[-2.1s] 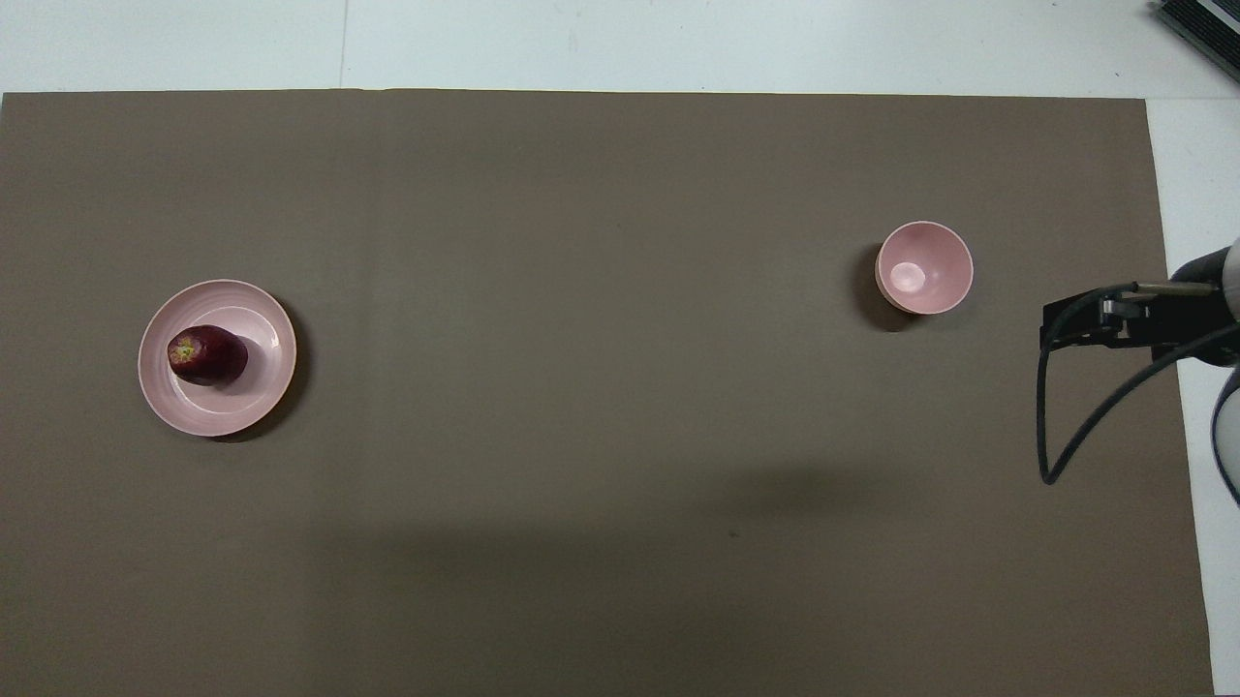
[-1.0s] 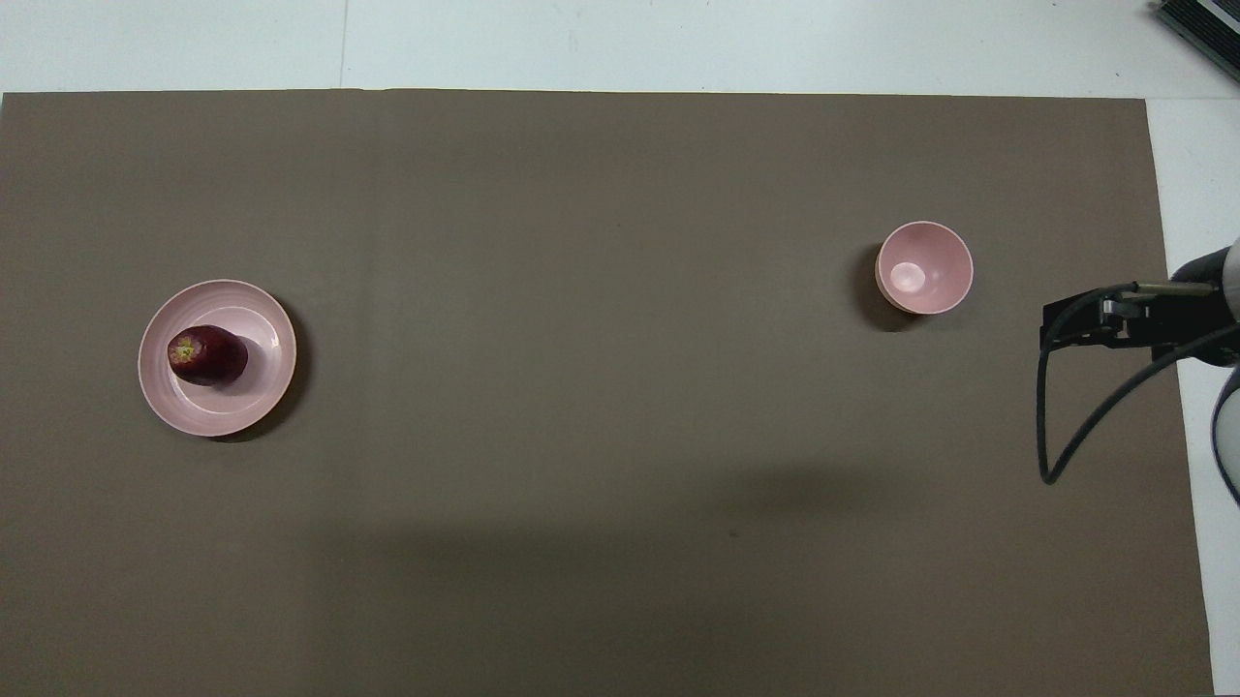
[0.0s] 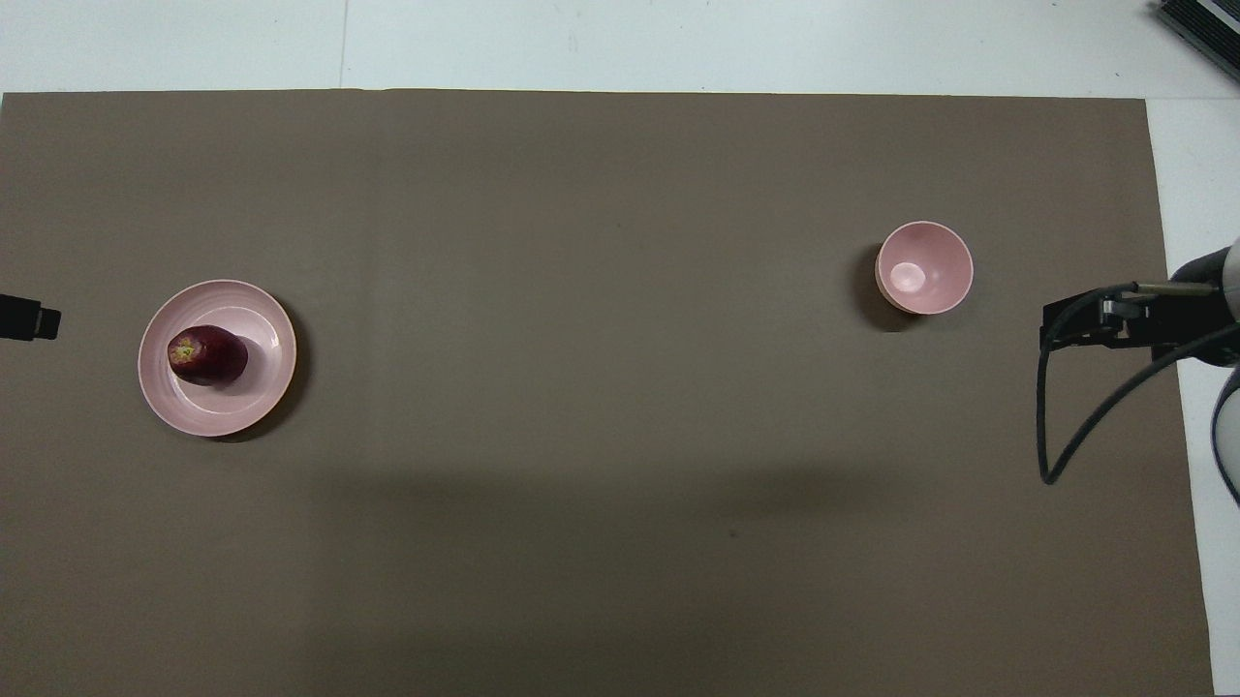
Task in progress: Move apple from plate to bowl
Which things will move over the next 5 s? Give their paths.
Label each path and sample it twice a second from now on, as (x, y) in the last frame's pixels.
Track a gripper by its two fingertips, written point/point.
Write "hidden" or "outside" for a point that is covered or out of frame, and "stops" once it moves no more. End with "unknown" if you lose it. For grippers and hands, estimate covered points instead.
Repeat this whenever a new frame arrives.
dark red apple: (207, 354) (207, 354) (207, 354) (207, 354) (208, 354) (203, 351) (202, 335) (276, 322) (415, 328) (536, 323) (601, 325)
left gripper: (58, 321)/(50, 327) (125, 332)/(116, 338) (188, 343)/(178, 348) (227, 352)/(214, 361) (239, 343)/(225, 364) (236, 341)/(223, 361) (232, 324)/(222, 344) (303, 307)/(295, 329) (443, 309)/(433, 332) (561, 302)/(555, 325) (625, 302)/(621, 328)
right gripper: (1044, 314)/(1044, 339) (1044, 314)/(1044, 339) (1045, 314)/(1045, 339) (1047, 313)/(1047, 339) (1029, 318)/(1044, 342) (918, 324)/(972, 371) (800, 313)/(861, 400) (733, 311)/(784, 405) (679, 313)/(721, 411) (637, 306)/(664, 411) (642, 302)/(662, 407)

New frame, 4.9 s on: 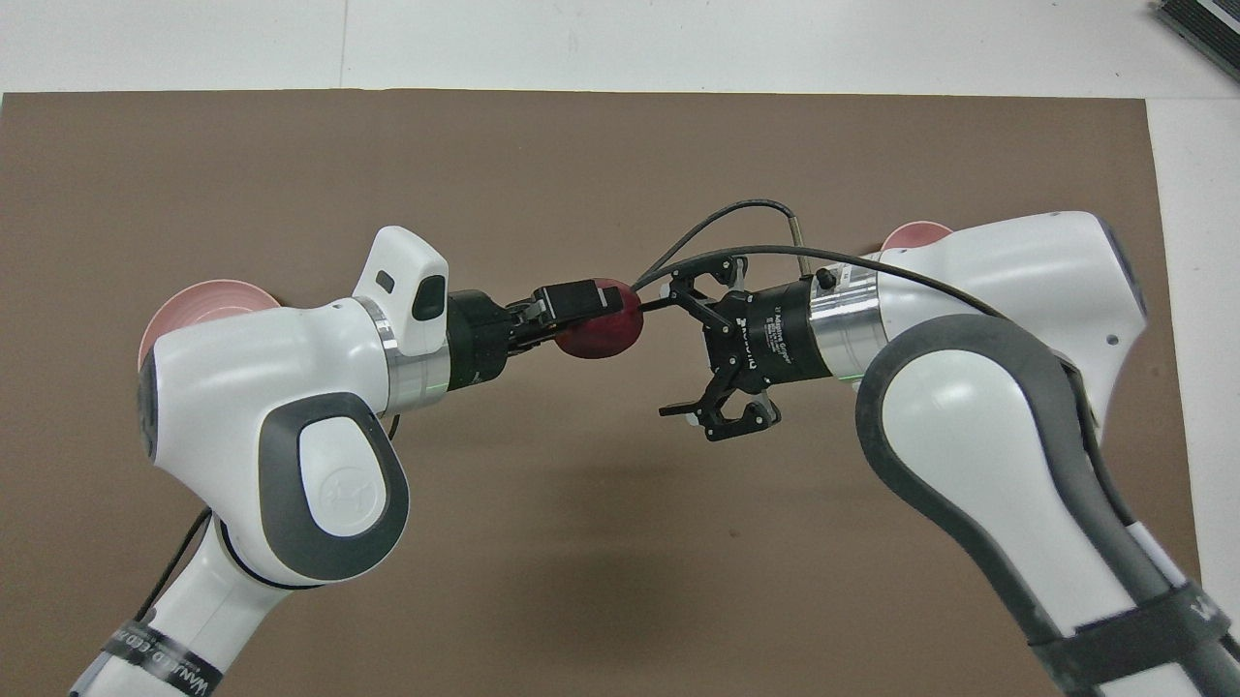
dark red apple: (597, 319) (618, 346) (643, 352) (647, 355) (649, 356) (702, 350) (785, 341) (899, 335) (995, 306) (976, 263) (938, 264)
left gripper: (620, 296)/(616, 323) (643, 326)/(639, 348) (668, 335)/(662, 356) (672, 339)/(667, 359) (672, 335)/(666, 360) (616, 320)/(607, 343) (531, 303)/(517, 317) (403, 347)/(391, 354) (293, 323)/(281, 331) (142, 315)/(130, 324) (92, 309)/(81, 317)
right gripper: (639, 306)/(661, 410) (654, 286)/(670, 391) (642, 292)/(657, 397) (636, 307)/(653, 398) (634, 314)/(652, 399) (683, 311)/(710, 391) (760, 306)/(798, 378) (876, 312)/(914, 356) (967, 297)/(995, 319) (944, 252)/(960, 280) (909, 254)/(921, 282)

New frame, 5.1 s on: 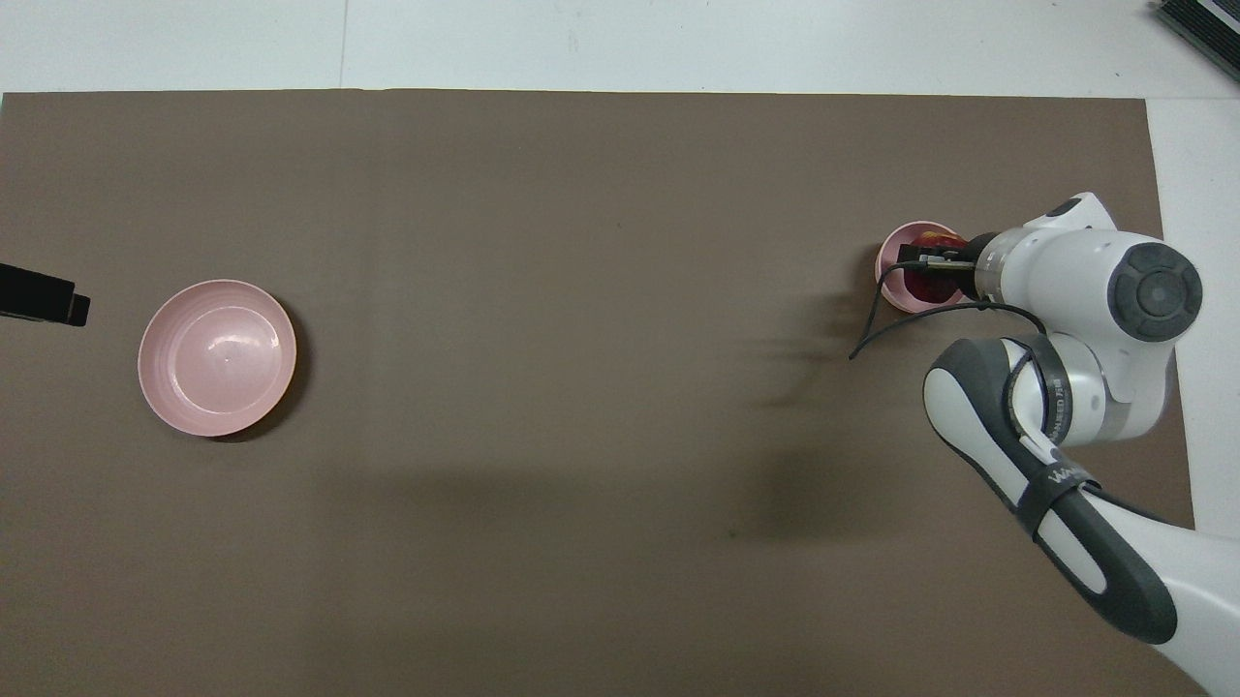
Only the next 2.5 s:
dark red apple: (934, 265) (909, 242) (919, 273) stops
right gripper: (905, 256)/(916, 283) (920, 233)/(930, 254) (967, 233)/(976, 257) (1041, 263)/(1044, 289) (1078, 303)/(1077, 332) (1085, 321)/(1083, 351)

